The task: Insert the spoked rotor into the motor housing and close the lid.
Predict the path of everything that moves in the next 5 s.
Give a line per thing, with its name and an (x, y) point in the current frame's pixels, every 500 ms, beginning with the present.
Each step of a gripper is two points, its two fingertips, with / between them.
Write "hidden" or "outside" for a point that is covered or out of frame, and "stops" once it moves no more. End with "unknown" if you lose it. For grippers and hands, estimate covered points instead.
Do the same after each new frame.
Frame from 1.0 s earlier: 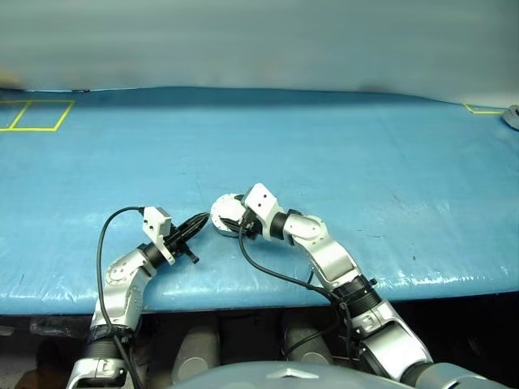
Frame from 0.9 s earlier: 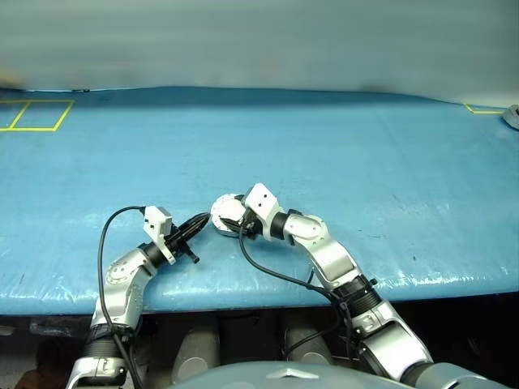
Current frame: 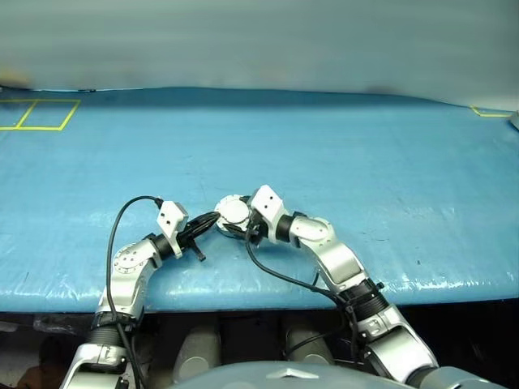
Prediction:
round silver motor housing with lid: (235, 216) (234, 216) (234, 216) (233, 215) (239, 206) (248, 183) (244, 169) (229, 188) (226, 193) (228, 194) (196, 188)
left gripper: (218, 211)/(221, 215) (216, 211)/(218, 215) (215, 211)/(217, 214) (214, 211)/(217, 214) (213, 206)/(221, 213) (216, 199)/(226, 203) (222, 194)/(226, 193) (225, 194)/(233, 185) (223, 192)/(230, 179) (225, 193)/(232, 180) (196, 187)/(198, 174)
right gripper: (223, 224)/(239, 199) (244, 218)/(261, 208) (245, 217)/(255, 219) (241, 219)/(246, 224) (252, 206)/(256, 211) (264, 182)/(266, 189) (264, 169)/(265, 177) (248, 182)/(251, 190) (245, 185)/(249, 194) (246, 183)/(251, 193) (260, 193)/(275, 190)

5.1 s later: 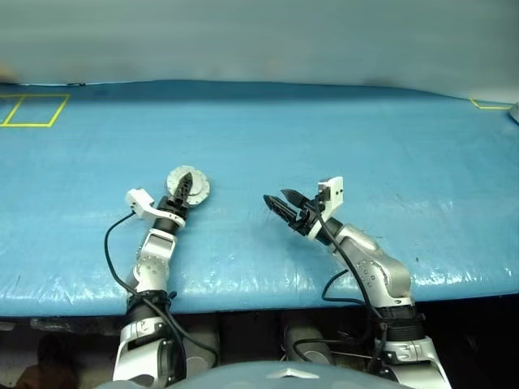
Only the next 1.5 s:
round silver motor housing with lid: (188, 186) (135, 182) (136, 182) (131, 184)
left gripper: (188, 186)/(190, 172) (135, 182)/(131, 163) (62, 194)/(84, 169) (202, 183)/(227, 200)
right gripper: (264, 195)/(281, 190) (270, 213)/(289, 203) (272, 206)/(294, 196) (295, 192)/(319, 183)

